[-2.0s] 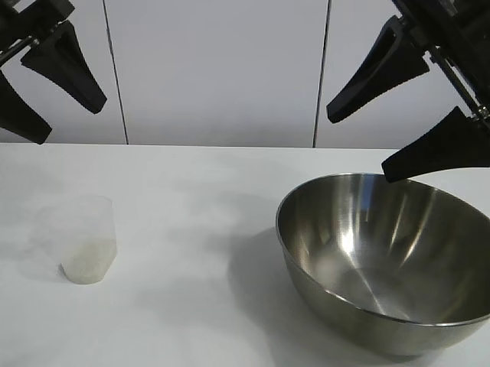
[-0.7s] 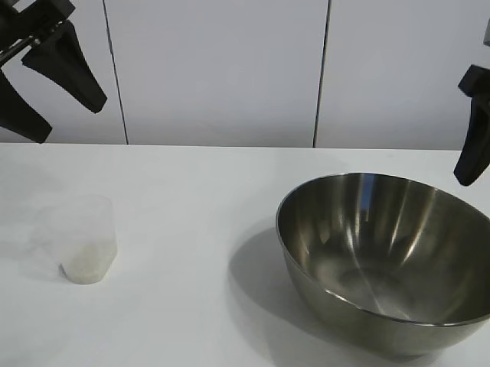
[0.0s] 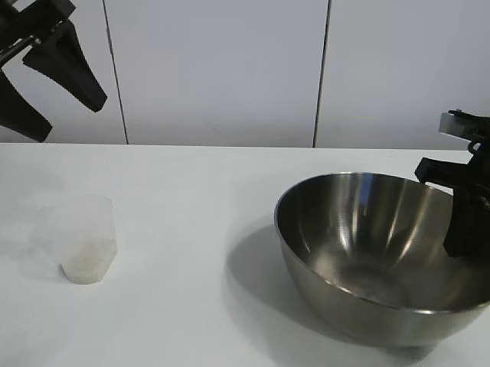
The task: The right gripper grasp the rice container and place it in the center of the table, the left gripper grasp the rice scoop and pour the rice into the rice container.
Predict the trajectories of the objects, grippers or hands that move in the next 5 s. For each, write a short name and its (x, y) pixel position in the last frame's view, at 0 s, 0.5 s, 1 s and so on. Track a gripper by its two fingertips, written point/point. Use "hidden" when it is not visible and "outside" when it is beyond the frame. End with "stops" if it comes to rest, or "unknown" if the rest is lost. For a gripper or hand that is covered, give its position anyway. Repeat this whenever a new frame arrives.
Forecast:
stainless steel bowl: (388, 258) (336, 235) (271, 243) (275, 246) (275, 246) (275, 243) (266, 202) (223, 209) (227, 236) stops
robot's right gripper: (455, 260)/(459, 261) (430, 206)/(431, 206) (370, 197)/(370, 197) (367, 193)/(367, 193) (369, 191)/(402, 201) (346, 241)/(355, 244) (345, 204)/(346, 205) (307, 217)/(308, 217) (292, 223)/(321, 231) (389, 72)/(420, 74) outside

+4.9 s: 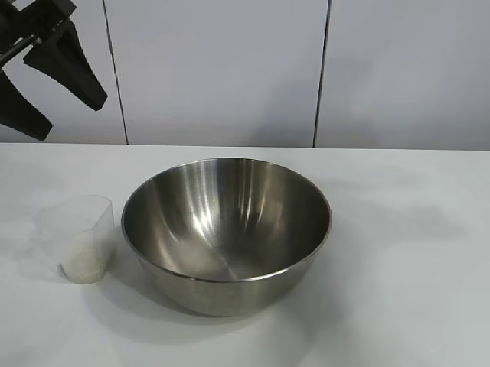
robot's left gripper: (63, 125)/(99, 106) (63, 125)/(99, 106) (63, 125)/(99, 106) (63, 125)/(99, 106) (63, 125)/(99, 106) (63, 125)/(99, 106) (64, 122)/(99, 104) (60, 76)/(95, 63) outside outside outside

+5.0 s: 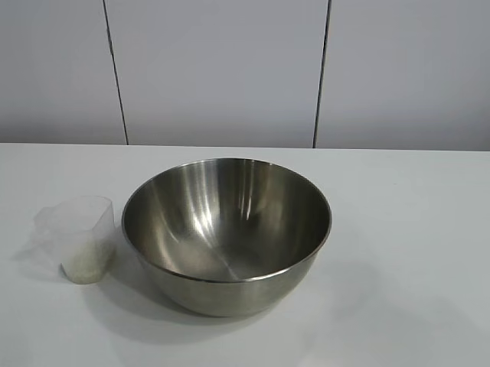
clear plastic rice scoop: (80, 238) (80, 238) (82, 237) (84, 237) (87, 236) (79, 236) (68, 203) (70, 137) (154, 122) (162, 102) (157, 81)
robot's left gripper: outside outside/(15, 264) outside/(23, 254) (20, 243)/(52, 257) (19, 234)/(53, 239) (35, 223)/(55, 226) (43, 198)/(43, 198) (54, 105)/(55, 106) (159, 81)/(159, 82) (198, 42)/(198, 43) (202, 17)/(201, 18)

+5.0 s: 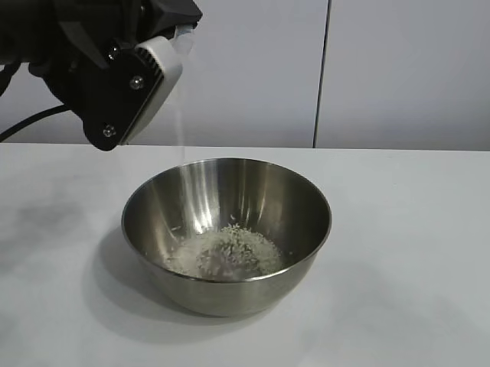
clear plastic rice scoop: (157, 79) (162, 63) (59, 70) (34, 137) (27, 183) (31, 217) (42, 232) (45, 235) stops
robot's left gripper: (202, 17)/(201, 18) (167, 15)/(167, 15) (32, 53)/(32, 53) outside (12, 187)/(12, 187) (15, 205)/(15, 205) (7, 209)/(22, 214) (2, 221)/(18, 226) outside outside outside

